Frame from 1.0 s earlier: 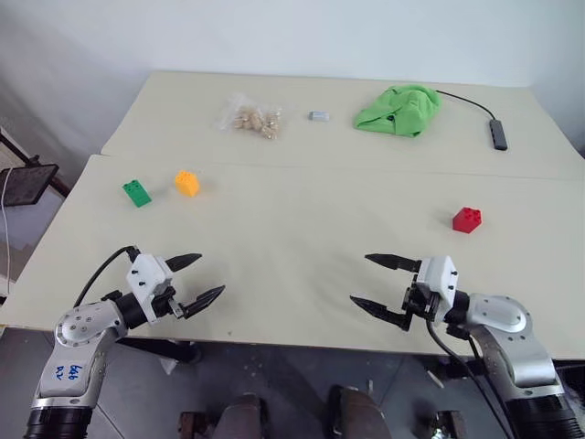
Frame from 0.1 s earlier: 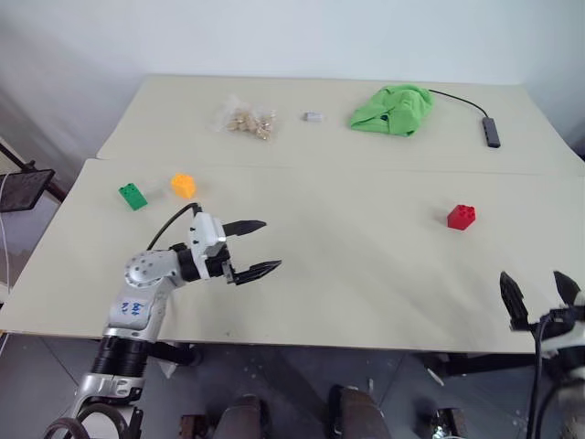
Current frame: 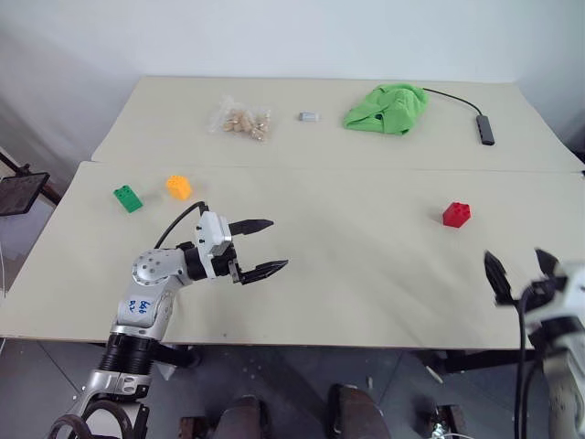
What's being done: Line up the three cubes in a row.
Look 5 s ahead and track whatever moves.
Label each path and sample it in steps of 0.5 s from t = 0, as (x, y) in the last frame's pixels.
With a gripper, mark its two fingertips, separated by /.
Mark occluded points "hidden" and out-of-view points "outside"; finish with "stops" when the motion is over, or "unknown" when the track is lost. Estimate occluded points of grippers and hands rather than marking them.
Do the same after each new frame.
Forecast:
red toy block: (456, 215) (420, 223) (384, 232) (356, 261) stops
green toy block: (128, 198) (132, 196) (135, 194) (139, 192) (140, 192) (140, 192) (148, 189) (144, 191) (132, 193) (251, 224) (292, 253)
orange toy block: (178, 187) (182, 186) (186, 184) (189, 182) (190, 182) (190, 182) (197, 180) (193, 181) (188, 183) (196, 181) (195, 181)
left gripper: (274, 222)/(289, 261) (267, 228)/(281, 266) (259, 234)/(274, 272) (238, 239)/(256, 273) (183, 228)/(212, 246) (127, 217)/(168, 219) (113, 198)/(148, 190) (130, 192)/(154, 187) (121, 198)/(140, 193) (239, 215)/(247, 234) (285, 241)/(289, 260)
right gripper: (537, 249)/(486, 251) (469, 239)/(436, 249) (401, 230)/(385, 247) (354, 245)/(351, 269) (366, 234)/(358, 266) (377, 222)/(364, 263) (376, 214)/(362, 260) (369, 219)/(357, 266) (371, 226)/(356, 272) (397, 233)/(382, 278) (401, 242)/(385, 288)

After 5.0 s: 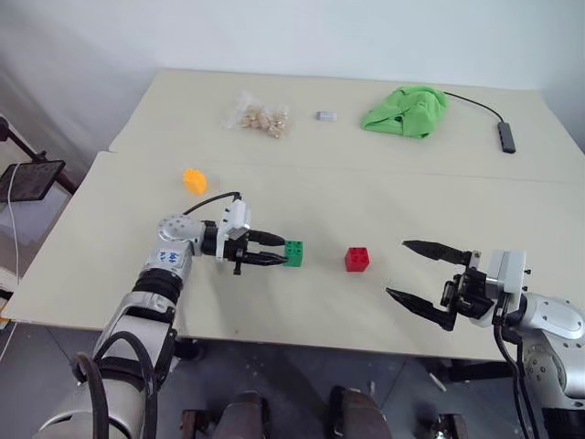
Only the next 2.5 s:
orange toy block: (195, 181) (185, 184) (185, 184) (185, 184) (186, 184) (230, 195)
left gripper: (285, 241)/(289, 260) (270, 230)/(272, 268) (223, 221)/(238, 244) (194, 200)/(217, 209) (173, 186)/(199, 183) (222, 188)/(234, 203)
right gripper: (401, 242)/(385, 288) (394, 237)/(378, 284) (386, 231)/(370, 277) (381, 224)/(364, 269) (378, 219)/(359, 263) (386, 221)/(367, 265)

